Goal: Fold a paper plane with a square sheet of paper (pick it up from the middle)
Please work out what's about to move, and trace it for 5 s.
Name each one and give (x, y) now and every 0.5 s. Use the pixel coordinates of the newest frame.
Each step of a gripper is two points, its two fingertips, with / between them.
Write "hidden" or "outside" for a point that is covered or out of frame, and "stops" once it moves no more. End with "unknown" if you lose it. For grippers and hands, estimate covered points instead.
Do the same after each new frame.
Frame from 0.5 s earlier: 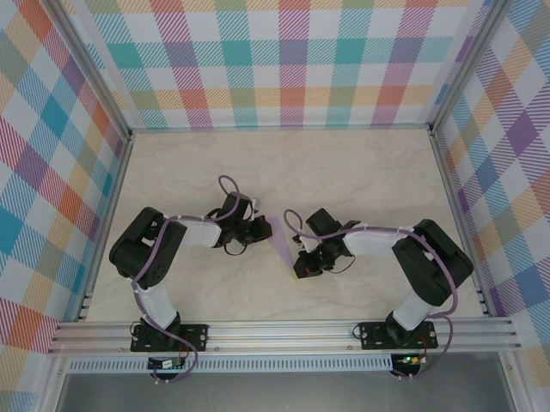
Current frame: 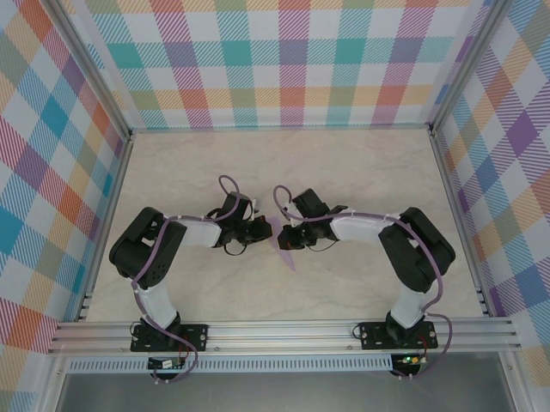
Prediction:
purple paper plane: (276, 237) (276, 237) (276, 237) (276, 237) (276, 237) (276, 237) (275, 238) (280, 241) (286, 244) stops
robot's left gripper: (271, 233)/(271, 233) (267, 230)/(267, 230) (243, 217)/(252, 212) (239, 214)/(261, 205) (259, 235)/(286, 229) (258, 240)/(278, 235) (263, 239)/(267, 238) (276, 217)/(276, 217) (285, 231)/(285, 231) (274, 240)/(274, 240) (273, 241)/(273, 241)
robot's right gripper: (279, 246)/(279, 246) (281, 250)/(281, 250) (281, 250)/(282, 250) (292, 219)/(312, 225) (316, 231)/(343, 241) (319, 232)/(346, 243) (319, 233)/(346, 243) (321, 231)/(348, 242) (314, 228)/(334, 235) (289, 243)/(303, 245) (277, 257)/(298, 258)

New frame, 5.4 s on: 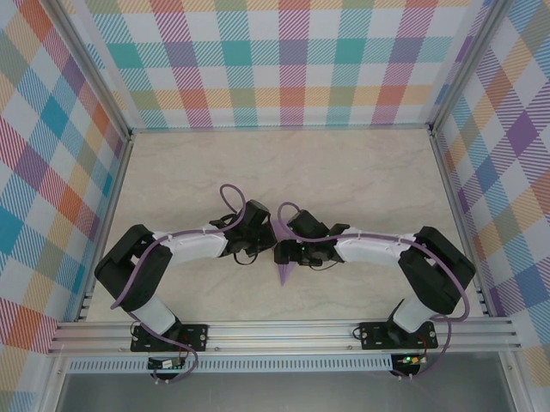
purple paper plane: (284, 245) (284, 245) (290, 248) (297, 250) (297, 244) (292, 202) (288, 190) stops
robot's left gripper: (272, 240)/(272, 240) (273, 240)/(273, 240) (270, 241)/(273, 239) (235, 241)/(258, 229) (224, 240)/(251, 227) (206, 227)/(233, 213) (197, 224)/(224, 210) (185, 215)/(213, 200) (153, 205)/(184, 191) (151, 215)/(181, 206) (168, 206)/(198, 202)
robot's right gripper: (279, 258)/(300, 259) (279, 257)/(293, 258) (281, 258)/(290, 259) (299, 254)/(300, 254) (297, 257)/(300, 257) (293, 204)/(293, 205) (288, 198)/(290, 199) (282, 196)/(297, 198) (333, 162)/(366, 170) (385, 209)/(416, 216) (374, 200)/(404, 203)

